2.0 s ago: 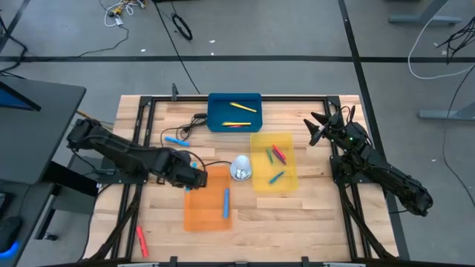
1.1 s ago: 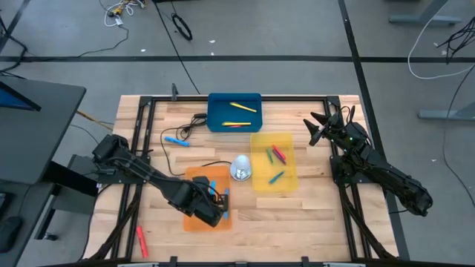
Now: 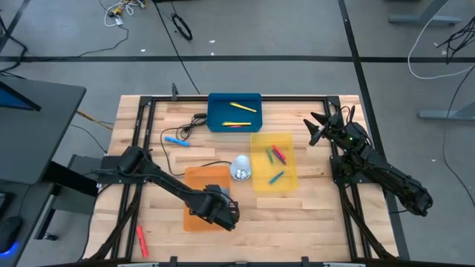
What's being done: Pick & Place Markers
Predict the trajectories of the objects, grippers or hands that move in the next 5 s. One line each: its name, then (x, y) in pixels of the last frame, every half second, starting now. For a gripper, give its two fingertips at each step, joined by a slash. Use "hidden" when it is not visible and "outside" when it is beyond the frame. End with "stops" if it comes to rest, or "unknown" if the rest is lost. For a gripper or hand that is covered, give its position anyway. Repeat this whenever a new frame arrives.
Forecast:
robot's left gripper: (216, 208)/(220, 208) (216, 208)/(223, 209) (213, 199)/(228, 202) (217, 183)/(227, 195) (215, 175)/(212, 191) (200, 165)/(194, 180) (195, 144)/(190, 158) (188, 123)/(185, 137) (178, 123)/(174, 136) (181, 131)/(177, 143) (177, 137)/(173, 149)

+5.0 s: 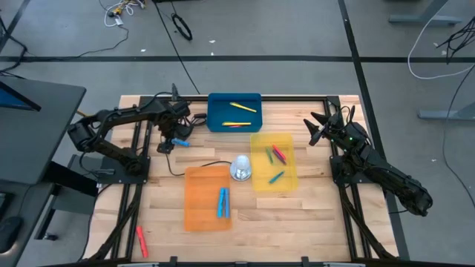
blue marker: (177, 142) (177, 144) (176, 146) (175, 146) (177, 141) (180, 133) (182, 137) (183, 155) (187, 170) (191, 184) (199, 192)
robot's left gripper: (177, 137)/(173, 149) (179, 142)/(175, 153) (180, 146)/(177, 153) (179, 149)/(178, 151) (181, 143)/(180, 145) (185, 133)/(184, 136) (187, 134)/(187, 137) (189, 152)/(190, 154) (186, 169)/(189, 171) (190, 179)/(193, 180) (199, 188)/(202, 188)

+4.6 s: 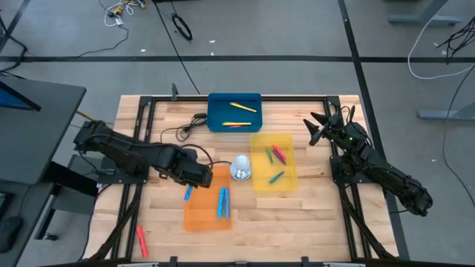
blue marker: (191, 186) (201, 193) (209, 199) (212, 202) (214, 205) (217, 207) stops
robot's left gripper: (191, 181)/(194, 182) (202, 189)/(205, 190) (209, 194)/(212, 194) (212, 197)/(215, 196) (213, 200)/(217, 200) (215, 203)/(218, 203) (213, 201)/(223, 200) (211, 199)/(223, 198) (209, 193)/(221, 192) (204, 193)/(217, 193) (187, 197)/(200, 197)

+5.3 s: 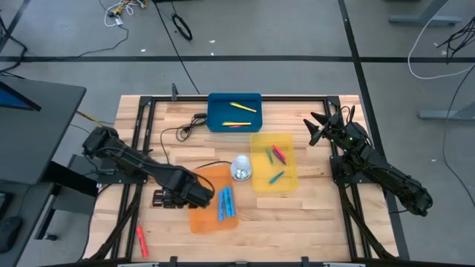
robot's left gripper: (175, 208)/(188, 208) (165, 219)/(178, 218) (156, 230)/(169, 231) (142, 239)/(156, 241) (149, 238)/(162, 240) (135, 246)/(149, 246) (140, 247)/(153, 247) (133, 248)/(146, 248) (139, 248)/(145, 249) (143, 246)/(149, 247) (149, 236)/(152, 236)

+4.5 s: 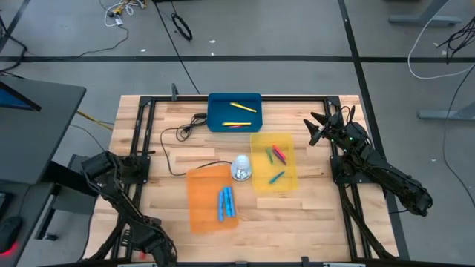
red marker: (142, 243) hidden hidden hidden (154, 226) hidden (195, 201) (207, 197) (212, 201) (214, 204) (216, 209)
robot's left gripper: (143, 246)/(149, 247) (149, 236)/(152, 236) (146, 231)/(149, 232) (146, 236)/(149, 237) (151, 235)/(155, 235) (171, 220)/(174, 220) (194, 205)/(198, 205) (204, 202)/(208, 202) (210, 207)/(213, 206) (213, 209)/(216, 209) (216, 215)/(219, 215)

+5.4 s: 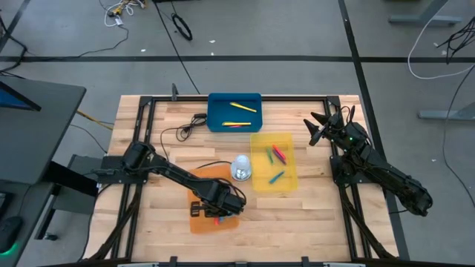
robot's left gripper: (215, 216)/(218, 216) (211, 217)/(222, 216) (222, 196)/(231, 201) (223, 182)/(230, 193) (221, 175)/(222, 196) (209, 155)/(211, 174) (187, 128)/(194, 145) (186, 140)/(188, 157) (184, 140)/(186, 157) (182, 140)/(185, 157) (185, 150)/(184, 167)

